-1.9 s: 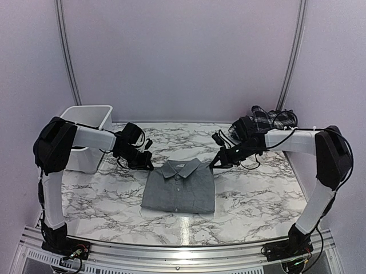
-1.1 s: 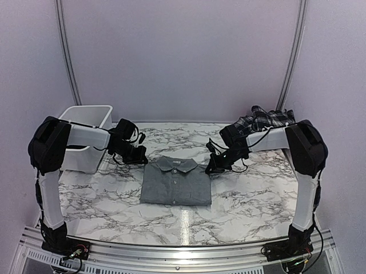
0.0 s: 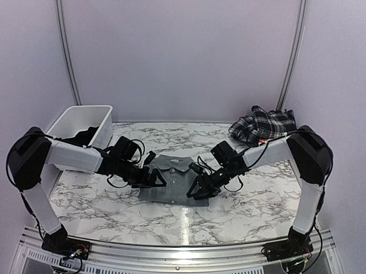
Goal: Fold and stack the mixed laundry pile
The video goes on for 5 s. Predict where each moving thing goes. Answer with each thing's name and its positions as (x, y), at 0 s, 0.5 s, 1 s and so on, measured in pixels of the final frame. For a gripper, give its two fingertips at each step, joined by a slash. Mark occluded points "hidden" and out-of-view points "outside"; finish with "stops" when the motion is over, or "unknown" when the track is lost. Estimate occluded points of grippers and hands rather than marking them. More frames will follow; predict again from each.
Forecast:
grey button-up shirt: (174, 181) (177, 177) (178, 175) (178, 175) (182, 176) (184, 177) (184, 178) (183, 175) (190, 158) (211, 140) (232, 124)
robot's left gripper: (151, 185)/(165, 184) (138, 153)/(154, 151) (178, 164)/(191, 177) (199, 191)/(201, 199) (206, 189)/(206, 189) (210, 184)/(210, 184) (210, 183)/(210, 183) (203, 175)/(206, 179) (165, 152)/(184, 164) (155, 156)/(175, 167) (156, 159)/(175, 170)
robot's right gripper: (188, 195)/(195, 197) (195, 174)/(202, 177) (220, 176)/(229, 182) (225, 177)/(233, 186) (222, 170)/(229, 183) (210, 167)/(217, 183) (203, 165)/(207, 174) (201, 166)/(201, 166) (201, 133)/(201, 133) (219, 119)/(219, 119) (240, 105)/(240, 105)

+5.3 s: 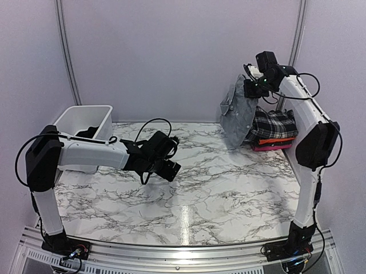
grey button-up shirt: (239, 112) (257, 110) (264, 117) (267, 120) stops
robot's left gripper: (157, 158)/(176, 170) (160, 160)/(179, 171) (159, 160)/(178, 171) (156, 156)/(174, 166) (149, 146)/(169, 151) (148, 143)/(168, 146) (147, 146)/(167, 149) (144, 145)/(164, 146) (144, 145)/(164, 145) (144, 139)/(164, 138) (128, 93)/(148, 87)
robot's right gripper: (246, 95)/(246, 95) (266, 94)/(266, 94) (283, 104)/(283, 104) (287, 105)/(300, 106) (276, 104)/(287, 105) (230, 118)/(241, 114) (241, 125)/(250, 119) (252, 122)/(256, 119) (255, 117)/(257, 116) (244, 116)/(260, 110) (247, 77)/(266, 75)

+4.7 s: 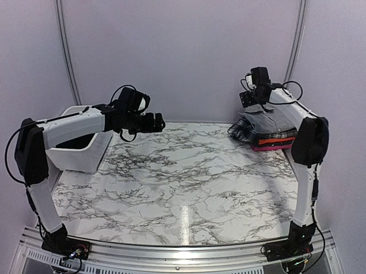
black t-shirt: (78, 143) (78, 143) (78, 143) (79, 132) (102, 89) (159, 95) (180, 144) (169, 182) (169, 184) (172, 182) (190, 171)
robot's left gripper: (144, 127)/(164, 125) (98, 92)/(117, 82) (72, 135)/(88, 125) (82, 136)/(82, 135) (88, 45)/(89, 45) (142, 15)/(142, 15) (117, 120)/(135, 112) (137, 161)/(155, 164) (125, 194)/(144, 199) (131, 186)/(131, 186) (133, 135)/(140, 134)
robot's right gripper: (245, 102)/(263, 97) (246, 83)/(265, 81) (240, 108)/(257, 108) (238, 107)/(254, 108) (239, 106)/(255, 106) (240, 108)/(256, 109) (239, 126)/(253, 127) (209, 189)/(220, 184) (211, 206)/(222, 200) (219, 202)/(219, 202) (234, 144)/(234, 144)

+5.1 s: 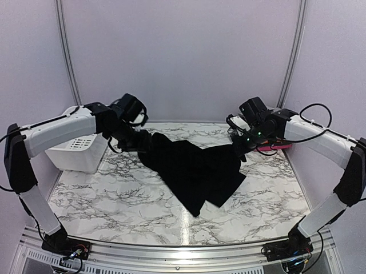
black t-shirt: (194, 168) (194, 171) (195, 170) (199, 166) (203, 145) (193, 118) (181, 114) (176, 117) (177, 143) (189, 202) (189, 202)
robot's left gripper: (139, 150)/(153, 150) (175, 190)/(194, 201) (189, 198)/(205, 212) (178, 189)/(178, 189) (128, 80)/(128, 80) (101, 48)/(101, 48) (82, 29)/(82, 29) outside (104, 26)/(104, 26) (113, 92)/(133, 89) (129, 138)/(149, 141)
robot's right gripper: (234, 149)/(234, 149) (236, 166)/(236, 166) (238, 169)/(238, 169) (244, 169)/(244, 169) (265, 98)/(265, 98) (281, 64)/(281, 64) (285, 54)/(285, 54) (331, 29)/(331, 29) (269, 68)/(269, 68) (241, 110)/(261, 106) (231, 151)/(246, 149)

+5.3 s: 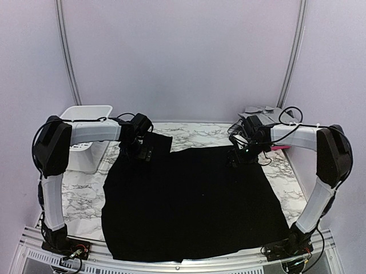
black t-shirt: (189, 202) (184, 195) (177, 179) stops
robot's left gripper: (129, 156)/(147, 159) (131, 148)/(143, 149) (123, 133)/(140, 133) (124, 113)/(145, 113) (90, 184)/(109, 175) (88, 200)/(103, 189) (88, 203)/(103, 190) (88, 205)/(103, 193) (88, 206)/(102, 195) (86, 223)/(97, 215) (94, 222)/(101, 217)
robot's right gripper: (226, 166)/(240, 164) (217, 162)/(231, 160) (209, 144)/(223, 143) (226, 149)/(240, 150) (247, 194)/(257, 197) (261, 215)/(270, 220) (262, 220)/(268, 223) (261, 215)/(267, 219) (262, 216)/(262, 216) stops

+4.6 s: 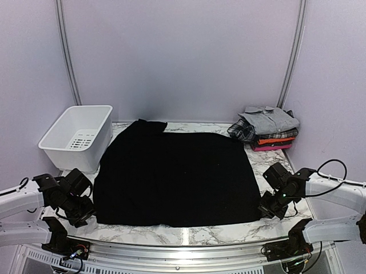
black t-shirt: (176, 178) (176, 178) (176, 175) (174, 172) (171, 166) (170, 165) (170, 165) (170, 165) (174, 167) (180, 170) (180, 170)
robot's left gripper: (87, 222)/(97, 215) (96, 221)/(101, 218) (98, 202)/(98, 202) (88, 188)/(88, 188) (92, 177)/(92, 177) (98, 167)/(100, 167) (87, 176)/(101, 171) (91, 176)/(104, 171) (84, 169)/(98, 163) (105, 193)/(117, 193) (108, 207)/(116, 205)
robot's right gripper: (262, 215)/(262, 215) (262, 215)/(262, 215) (263, 206)/(263, 206) (268, 195)/(268, 195) (266, 181)/(266, 181) (258, 172)/(261, 174) (254, 173)/(264, 180) (249, 184)/(257, 188) (255, 189)/(255, 189) (259, 194)/(268, 199) (230, 178)/(241, 182)

